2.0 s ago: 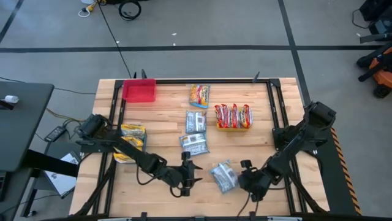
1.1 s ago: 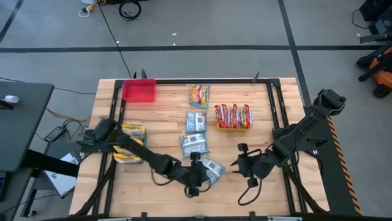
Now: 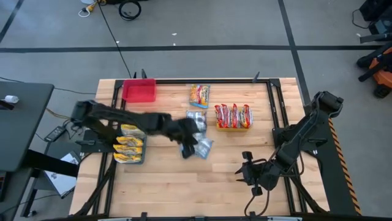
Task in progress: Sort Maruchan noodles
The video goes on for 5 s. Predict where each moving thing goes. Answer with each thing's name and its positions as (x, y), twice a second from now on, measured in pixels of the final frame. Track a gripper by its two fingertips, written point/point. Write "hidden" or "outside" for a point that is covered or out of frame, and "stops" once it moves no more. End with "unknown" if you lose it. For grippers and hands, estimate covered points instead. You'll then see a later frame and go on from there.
light blue noodle packet: (199, 146) (190, 139) (197, 155) (194, 169) (191, 169) (190, 168) (190, 167) (191, 166) (194, 163) (176, 137) (146, 100)
robot's left gripper: (198, 144)/(198, 144) (187, 131)/(187, 131) (194, 154)/(194, 155) (193, 170)/(193, 170) (190, 165)/(192, 171) (192, 181)/(198, 183) (179, 183)/(186, 182) (182, 173)/(191, 171) (189, 165)/(192, 165) (169, 139)/(169, 139) (140, 94)/(140, 94)
robot's right gripper: (237, 180)/(235, 174) (235, 186)/(233, 180) (232, 181)/(230, 175) (225, 169)/(225, 163) (215, 153)/(215, 146) (221, 166)/(220, 158) (242, 188)/(239, 180) (250, 195)/(247, 187) (252, 194)/(249, 186) (251, 188)/(248, 180) (240, 182)/(239, 174)

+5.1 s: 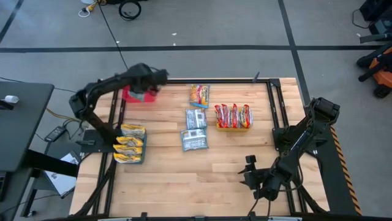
light blue noodle packet: (140, 93) (137, 94) (133, 95) (130, 96) stops
red plastic bin: (139, 90) (140, 92) (141, 94) (141, 96) stops
robot's left gripper: (135, 89)/(135, 89) (127, 83)/(127, 83) (126, 88)/(126, 88) (127, 96)/(127, 96) (126, 99)/(126, 99) (125, 99)/(127, 100) (122, 100)/(126, 102) (126, 87)/(136, 86) (121, 97)/(131, 94) (125, 94)/(135, 92) (128, 92)/(129, 92)
robot's right gripper: (240, 182)/(239, 173) (241, 183)/(239, 174) (242, 184)/(240, 176) (240, 182)/(238, 174) (240, 182)/(239, 174) (242, 182)/(240, 174) (240, 181)/(239, 172) (243, 181)/(242, 173) (249, 179)/(248, 171) (252, 178)/(252, 170) (252, 176)/(252, 168)

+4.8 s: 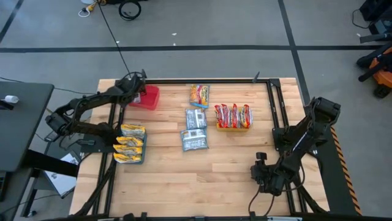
light blue noodle packet: (132, 96) (126, 98) (124, 101) (127, 100) (126, 104) (125, 109) (126, 110) (127, 110) (127, 111) (132, 117) (132, 118)
red plastic bin: (143, 97) (141, 100) (140, 101) (140, 100) (138, 106) (137, 109) (138, 109) (138, 109) (138, 111) (138, 116) (138, 116)
robot's left gripper: (128, 93)/(132, 92) (123, 90)/(124, 90) (117, 97)/(118, 97) (132, 92)/(132, 92) (120, 102)/(120, 102) (123, 108)/(123, 108) (123, 107)/(124, 108) (122, 104)/(129, 107) (133, 96)/(137, 96) (134, 110)/(134, 110) (141, 107)/(143, 108)

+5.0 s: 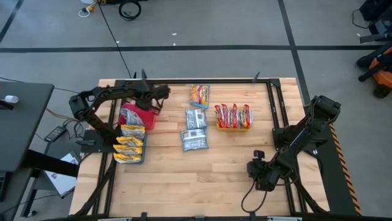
light blue noodle packet: (132, 118) (127, 114) (126, 111) (126, 112) (127, 115) (127, 111) (129, 103) (130, 101) stops
light blue noodle packet: (194, 139) (194, 139) (194, 139) (194, 139) (194, 139) (194, 139) (194, 139) (194, 139) (194, 139) (194, 138) (193, 130)
red plastic bin: (138, 116) (137, 116) (137, 113) (138, 114) (137, 117) (138, 115) (141, 106) (141, 103) stops
robot's left gripper: (141, 107)/(143, 108) (131, 124)/(132, 124) (130, 117)/(131, 117) (133, 119)/(137, 121) (147, 131)/(150, 132) (143, 127)/(146, 128) (140, 119)/(143, 120) (144, 122)/(147, 123) (198, 141)/(200, 147) (199, 142)/(200, 150) (198, 138)/(198, 139)
robot's right gripper: (249, 176)/(249, 168) (249, 176)/(249, 168) (250, 176)/(249, 168) (251, 177)/(251, 169) (252, 176)/(251, 169) (252, 177)/(251, 170) (253, 178)/(252, 170) (252, 177)/(251, 169) (246, 168)/(245, 161) stops

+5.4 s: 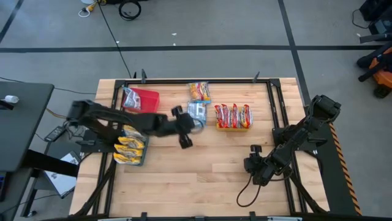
light blue noodle packet: (192, 123) (159, 117) (152, 113) (146, 109) (139, 105) (136, 105) (139, 102) (141, 101) (142, 101) stops
robot's left gripper: (195, 125)/(195, 126) (161, 118)/(161, 119) (142, 103)/(142, 103) (139, 105)/(138, 105) (136, 106)/(136, 106) (139, 103)/(136, 106) (135, 102)/(138, 107) (133, 106)/(142, 105) (129, 102)/(139, 102) (136, 100)/(145, 100) (136, 102)/(146, 101)
robot's right gripper: (248, 170)/(248, 162) (247, 169)/(247, 162) (237, 160)/(237, 152) (226, 152)/(226, 145) (223, 154)/(224, 147) (225, 158)/(225, 151) (225, 158)/(226, 151) (226, 160)/(226, 153) (227, 164)/(227, 157) stops

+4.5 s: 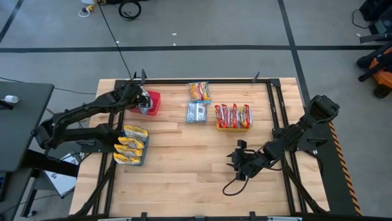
light blue noodle packet: (144, 102) (144, 103) (144, 103) (135, 100) (136, 104) (135, 108) (133, 99) stops
red plastic bin: (143, 103) (143, 103) (143, 103) (143, 103) (141, 105) (139, 109) (137, 104) (136, 100) stops
robot's left gripper: (136, 100)/(145, 100) (136, 102)/(146, 101) (140, 101)/(146, 100) (133, 90)/(134, 90) (139, 101)/(141, 101) (134, 106)/(135, 106) (134, 98)/(135, 100) (134, 89)/(135, 91) (135, 83)/(135, 88) (133, 102)/(137, 105) (137, 100)/(138, 100)
robot's right gripper: (226, 163)/(227, 156) (226, 163)/(227, 156) (227, 165)/(227, 158) (227, 166)/(227, 158) (226, 167)/(226, 159) (226, 166)/(226, 159) (226, 166)/(226, 159) (226, 167)/(226, 160) (226, 168)/(226, 160) (227, 169)/(227, 162) (230, 174)/(229, 167)

